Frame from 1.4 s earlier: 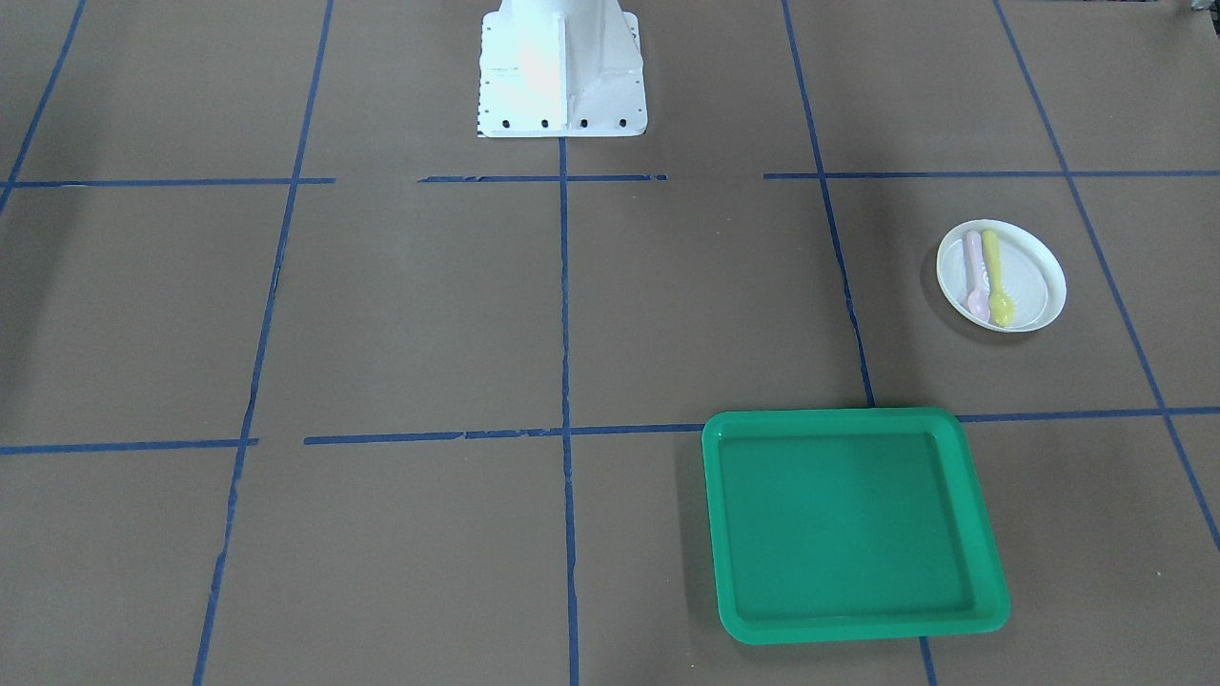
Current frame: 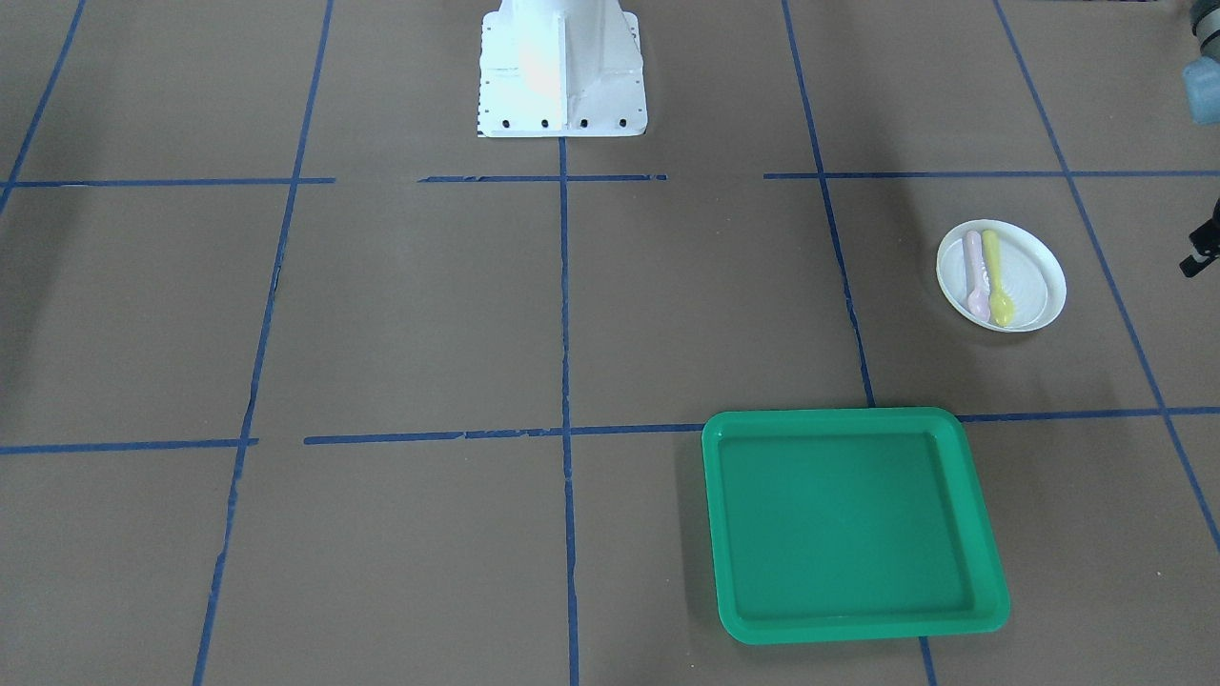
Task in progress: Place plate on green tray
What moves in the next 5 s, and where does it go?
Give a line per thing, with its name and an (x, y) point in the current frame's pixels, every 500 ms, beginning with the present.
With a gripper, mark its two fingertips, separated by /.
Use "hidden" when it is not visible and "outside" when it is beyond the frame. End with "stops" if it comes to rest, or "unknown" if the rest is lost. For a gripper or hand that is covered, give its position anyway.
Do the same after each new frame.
white plate: (1001, 274) (1001, 274) (1001, 274) (983, 285) (944, 307) (905, 329) (875, 372) (861, 453) (848, 524) stops
pink spoon: (976, 276) (976, 276) (976, 276) (957, 287) (917, 310) (877, 332) (846, 376) (831, 457) (817, 528) stops
yellow spoon: (997, 278) (997, 278) (997, 278) (979, 289) (940, 311) (902, 333) (871, 376) (856, 455) (842, 526) stops
robot's left gripper: outside/(1188, 272) (1125, 273)/(1071, 271) (1095, 272)/(1043, 270) (1069, 274)/(1033, 272) (1021, 272)/(1018, 271) (966, 277)/(965, 276) (939, 384)/(938, 384) (942, 490)/(940, 490) (915, 502)/(912, 503) (982, 490)/(934, 496) (1120, 450)/(1052, 436)

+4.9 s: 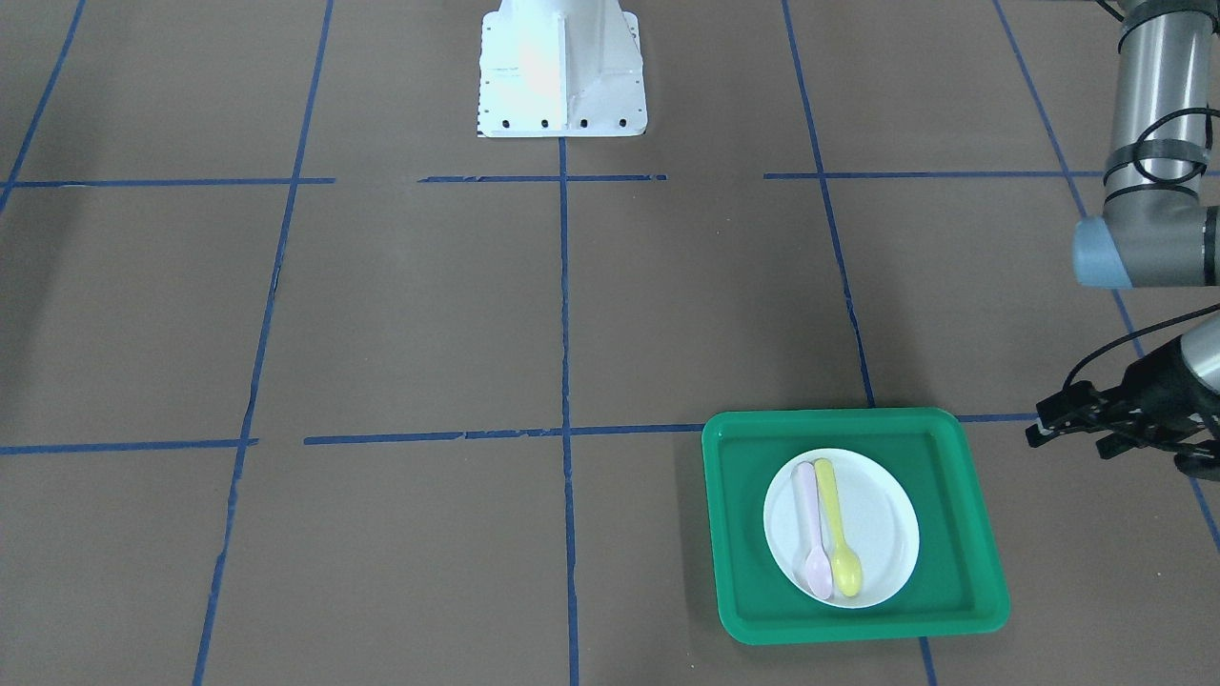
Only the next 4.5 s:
robot's left gripper: (1093, 452)/(1028, 441) outside outside outside outside outside stops

